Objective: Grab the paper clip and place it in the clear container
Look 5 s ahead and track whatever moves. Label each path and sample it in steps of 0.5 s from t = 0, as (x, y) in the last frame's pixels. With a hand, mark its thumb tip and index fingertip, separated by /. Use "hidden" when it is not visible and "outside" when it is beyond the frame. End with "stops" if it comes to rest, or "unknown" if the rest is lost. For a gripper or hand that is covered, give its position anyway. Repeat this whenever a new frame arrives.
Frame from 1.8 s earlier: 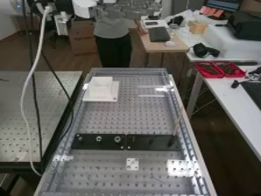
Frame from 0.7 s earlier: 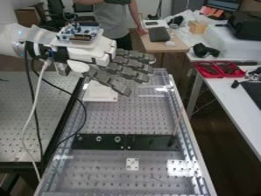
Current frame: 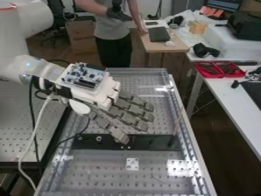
five-fingered robot hand: (127, 104)/(151, 107) (129, 127)/(147, 130) (132, 143)/(146, 145) (135, 147)/(148, 147) (137, 150)/(150, 150) (137, 154)/(150, 154) (137, 157)/(150, 158) (136, 159)/(148, 159) (136, 159)/(148, 159) (135, 160)/(146, 160) (136, 161)/(147, 161)
human hand, in black glove on the left: (125, 16)/(133, 19) (129, 25)/(136, 27) (133, 31)/(139, 32) (134, 33)/(140, 34) (134, 35)/(141, 36) (134, 36)/(140, 38) (134, 38)/(139, 40) (134, 39)/(139, 40) stops

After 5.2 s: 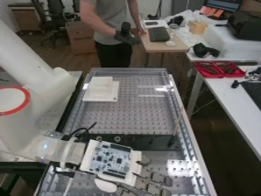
five-fingered robot hand: (137, 161)/(148, 161) (137, 161)/(148, 161) (137, 155)/(148, 154) (144, 117)/(156, 114) (151, 78)/(165, 74) (155, 61)/(168, 57) (160, 66)/(172, 62) (161, 77)/(172, 75) (158, 78)/(169, 74) (156, 76)/(167, 73) (150, 53)/(162, 48)
human hand, in black glove on the left: (134, 40)/(140, 42) (134, 40)/(139, 42) (134, 32)/(139, 33) (135, 24)/(140, 23) (135, 15)/(141, 14) (137, 14)/(143, 13) (140, 19)/(147, 18) (139, 22)/(146, 22) (138, 22)/(145, 23) (138, 18)/(145, 19) (133, 0)/(139, 0)
human hand, bare on the right: (139, 34)/(145, 34) (139, 34)/(145, 34) (139, 34)/(145, 34) (139, 34)/(145, 34) (139, 34)/(145, 34) (139, 34)/(145, 34) (139, 34)/(145, 34) (139, 34)/(145, 34) (139, 34)/(145, 34) (139, 34)/(145, 34) (141, 30)/(148, 29)

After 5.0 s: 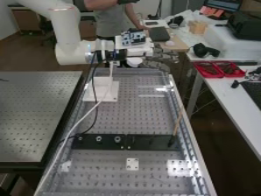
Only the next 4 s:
five-fingered robot hand: (150, 53)/(162, 48) (149, 30)/(169, 25) (150, 25)/(172, 21) (150, 19)/(172, 14) stops

